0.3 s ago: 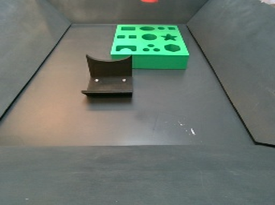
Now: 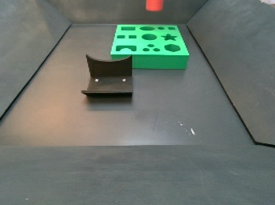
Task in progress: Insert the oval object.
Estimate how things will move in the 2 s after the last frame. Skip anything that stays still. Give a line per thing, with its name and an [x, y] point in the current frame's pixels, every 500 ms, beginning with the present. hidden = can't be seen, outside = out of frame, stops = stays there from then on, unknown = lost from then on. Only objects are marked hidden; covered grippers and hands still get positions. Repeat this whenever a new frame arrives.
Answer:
red oval peg: [154, 5] [151, 11] [148, 15] stops

